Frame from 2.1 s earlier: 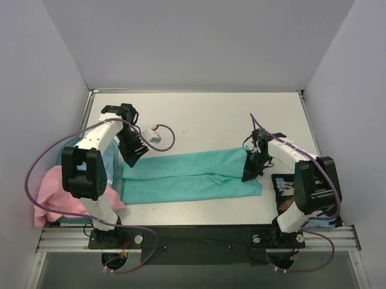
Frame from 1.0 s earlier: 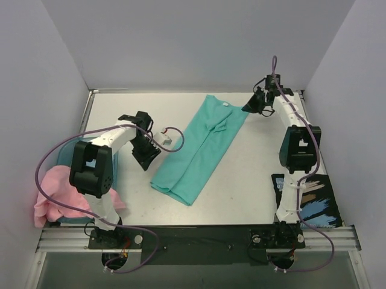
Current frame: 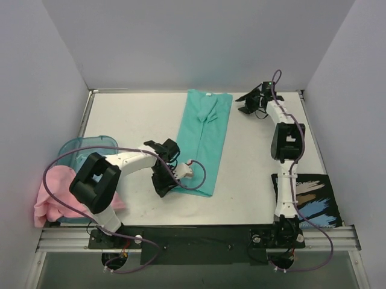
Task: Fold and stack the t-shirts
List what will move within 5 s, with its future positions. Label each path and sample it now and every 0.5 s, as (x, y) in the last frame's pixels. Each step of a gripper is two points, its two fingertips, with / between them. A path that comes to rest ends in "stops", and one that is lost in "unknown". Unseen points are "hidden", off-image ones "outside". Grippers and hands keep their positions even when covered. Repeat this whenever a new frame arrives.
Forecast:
teal t-shirt: (202, 142) (202, 142) (202, 142) (202, 142) (209, 156) (209, 156) (208, 159) (210, 154) (212, 147) (212, 143) (213, 142)
robot's left gripper: (161, 191)/(163, 197) (153, 163)/(157, 180) (161, 180)/(159, 197) (166, 183)/(160, 201) (184, 196)/(171, 210) (189, 199)/(178, 208) (190, 211)/(190, 211) (190, 191)/(190, 191) (193, 153)/(193, 153) (195, 143)/(195, 143) (195, 142)/(195, 142)
robot's right gripper: (237, 101)/(239, 108) (226, 148)/(239, 156) (210, 190)/(221, 196) (213, 187)/(215, 188) (229, 202)/(230, 203) (226, 203)/(231, 207) (229, 207)/(231, 208) (232, 200)/(234, 201) (231, 155)/(233, 156) (231, 148)/(232, 149) (234, 148)/(236, 149)

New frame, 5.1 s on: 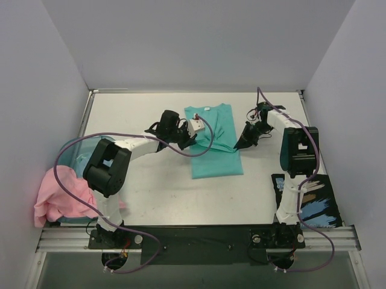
teal t-shirt: (213, 142) (213, 142) (214, 142) (216, 142) (216, 142) (216, 142) (217, 146) (212, 170) (207, 193) (206, 188) (199, 188)
robot's left gripper: (195, 141)/(196, 143) (190, 127)/(193, 134) (198, 141)/(198, 142) (199, 134)/(200, 137) (209, 162)/(208, 178) (202, 170)/(201, 181) (198, 178)/(198, 178) (181, 195)/(181, 195) (180, 180)/(180, 180) (179, 171)/(179, 171) (171, 178)/(171, 178)
robot's right gripper: (235, 148)/(236, 149) (242, 133)/(244, 134) (231, 144)/(232, 145) (238, 146)/(242, 148) (240, 172)/(250, 177) (241, 171)/(247, 174) (243, 177)/(244, 178) (238, 207)/(240, 208) (237, 185)/(239, 185) (228, 165)/(229, 166) (218, 160)/(228, 164)

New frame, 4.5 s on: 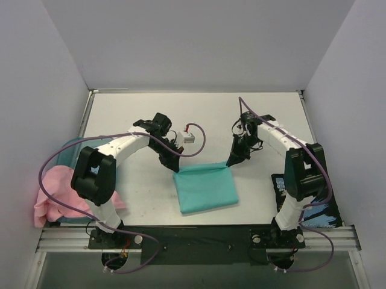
teal t-shirt: (206, 188) (199, 188) (195, 187) (194, 187) (194, 187) (194, 187) (194, 189) (202, 189) (220, 188) (253, 189) (282, 199)
robot's left gripper: (178, 171)/(178, 171) (171, 179)/(171, 179) (159, 178)/(162, 181) (173, 172)/(173, 172) (167, 176)/(167, 176) (163, 158)/(165, 160) (161, 197)/(162, 199) (167, 188)/(168, 191) (159, 157)/(162, 163) (159, 148)/(163, 154) (160, 147)/(163, 153)
robot's right gripper: (227, 165)/(229, 165) (218, 160)/(228, 164) (218, 166)/(220, 166) (206, 161)/(207, 161) (205, 158)/(206, 159) (211, 167)/(223, 169) (204, 175)/(213, 177) (208, 181)/(209, 182) (237, 182)/(239, 182) (269, 181)/(271, 180) (297, 192)/(299, 191)

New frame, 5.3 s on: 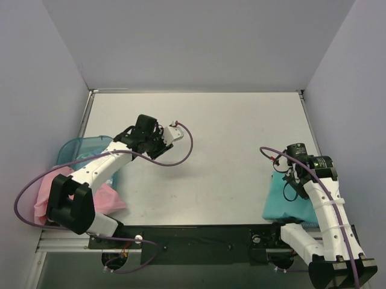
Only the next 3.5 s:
teal t-shirt: (294, 198) (298, 198) (300, 197) (302, 198) stops
robot's left gripper: (160, 147)/(163, 153) (159, 149)/(162, 155) (159, 148)/(162, 155) (158, 149)/(162, 156) (155, 149)/(159, 155) (141, 159)/(151, 164) (121, 163)/(138, 162) (119, 161)/(136, 159)
robot's right gripper: (310, 195)/(312, 194) (320, 189)/(321, 187) (319, 186)/(321, 184) (326, 190)/(346, 178) (284, 151)/(311, 150) (254, 155)/(275, 156) (254, 160)/(276, 161) (256, 159)/(278, 160)

